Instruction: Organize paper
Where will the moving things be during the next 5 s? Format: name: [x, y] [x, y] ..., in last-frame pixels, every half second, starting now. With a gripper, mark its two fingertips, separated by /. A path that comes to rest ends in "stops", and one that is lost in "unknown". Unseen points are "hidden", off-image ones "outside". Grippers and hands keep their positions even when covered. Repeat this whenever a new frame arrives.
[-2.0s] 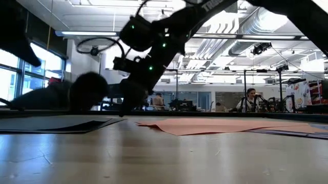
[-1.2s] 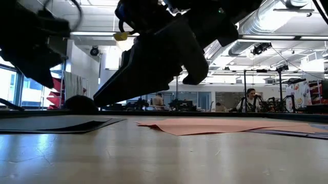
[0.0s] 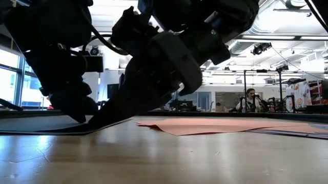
robot's left gripper: [83, 122]/[83, 122] [83, 122]/[83, 122] [78, 124]/[78, 124] [75, 122]/[75, 122] [78, 119]/[78, 119] [93, 98]/[93, 98] [76, 88]/[76, 88] [72, 94]/[72, 94] [106, 90]/[106, 90] [65, 85]/[65, 85] outside
robot's right gripper: [92, 125]/[92, 125] [82, 128]/[82, 128] [58, 146]/[58, 146] [65, 141]/[65, 141] [69, 144]/[69, 144] [72, 141]/[72, 141] [122, 97]/[122, 97] [178, 97]/[178, 97] [200, 53]/[200, 53] [141, 83]/[143, 84] [104, 131]/[106, 128]

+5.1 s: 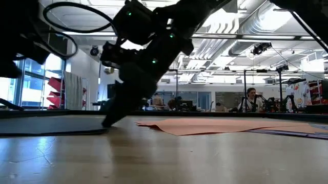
gray paper sheet: [50, 124] [58, 125] [62, 126] [64, 126] [63, 126] [60, 125] [57, 124] [58, 124] [58, 124] [58, 123] [52, 123]
black paper sheet: [52, 127] [59, 128] [64, 128] [65, 128] [65, 128] [62, 128] [60, 128] [60, 128] [60, 127] [59, 127] [54, 128]
robot's left gripper: outside outside outside outside [15, 122]/[15, 122] [36, 117]/[36, 117] [28, 110]/[28, 110] [32, 120]/[32, 120] [28, 120]/[28, 120] [27, 120]/[27, 120] [33, 117]/[33, 117]
robot's right gripper: [110, 134]/[111, 132] [123, 82]/[124, 84] [143, 116]/[144, 116] [139, 123]/[139, 123] [140, 125]/[140, 125] [137, 124]/[137, 124] [139, 123]/[139, 123] [139, 123]/[139, 123] [143, 121]/[143, 121] [146, 120]/[146, 120] [141, 121]/[141, 121]

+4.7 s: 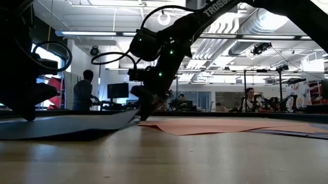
gray paper sheet: [57, 123] [47, 123] [37, 123] [35, 122] [41, 120] [49, 119] [57, 119] [63, 119] [69, 119] stops
black paper sheet: [59, 127] [49, 128] [39, 128] [37, 126] [44, 123] [51, 121] [60, 120] [66, 120] [72, 120] stops
robot's left gripper: [33, 118]/[33, 118] [31, 106]/[31, 106] [39, 109]/[39, 109] [33, 125]/[33, 125] [53, 118]/[53, 118] [66, 117]/[66, 117] [79, 113]/[79, 113] [81, 111]/[81, 111] [98, 115]/[98, 115] [102, 111]/[102, 111] [124, 87]/[124, 87]
robot's right gripper: [141, 122]/[141, 122] [143, 119]/[143, 119] [138, 119]/[138, 119] [143, 64]/[143, 64] [183, 56]/[183, 56] [229, 41]/[229, 41] [264, 38]/[264, 38] [274, 33]/[274, 33] [273, 32]/[273, 32] [267, 32]/[267, 32] [263, 59]/[262, 59]

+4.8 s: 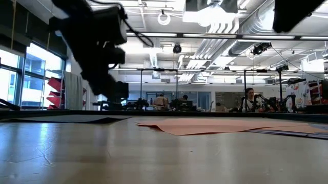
orange paper sheet: [215, 125] [215, 125] [215, 125] [216, 123] [221, 98] [156, 77] [87, 71] [57, 90] [55, 128] [49, 139] [47, 140]
robot's left gripper: [110, 95]/[110, 95] [143, 78]/[143, 78] [146, 73]/[146, 73] [148, 75]/[148, 75] [155, 57]/[155, 57] outside outside outside outside outside outside
robot's right gripper: [271, 34]/[271, 34] [235, 61]/[228, 66] [192, 128]/[183, 125] [186, 142]/[184, 139] [189, 72]/[189, 72] outside outside outside outside [82, 70]/[84, 75] [91, 156]/[92, 156]

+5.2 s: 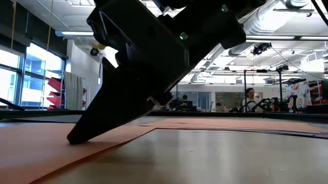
orange paper sheet: [45, 141] [33, 137] [25, 137] [22, 136] stops
orange paper sheet: [220, 124] [220, 124] [220, 124] [220, 124] [220, 124] [220, 124] [220, 124] [220, 124] [220, 124] [218, 118] [215, 108]
robot's right gripper: [84, 166]/[84, 166] [77, 138]/[77, 138] [57, 159]/[57, 159] [52, 136]/[52, 136] [44, 135]/[44, 135] [39, 132]/[39, 132] [29, 101]/[29, 101] [128, 41]/[128, 42] [199, 75]/[197, 77] [186, 112]/[189, 113] [189, 126]/[191, 125]

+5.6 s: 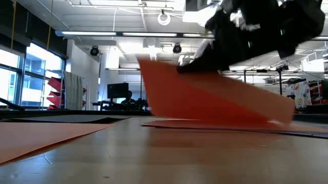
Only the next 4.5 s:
orange paper sheet: [211, 96] [116, 87] [57, 89] [51, 107] [46, 125] [44, 132] [47, 133] [50, 136] [45, 135] [34, 130]
robot's right gripper: [176, 68]/[176, 68] outside outside outside outside [41, 137]/[29, 127] [69, 177]/[68, 176] [125, 160]/[125, 160] [96, 144]/[96, 144] [94, 126]/[94, 126]

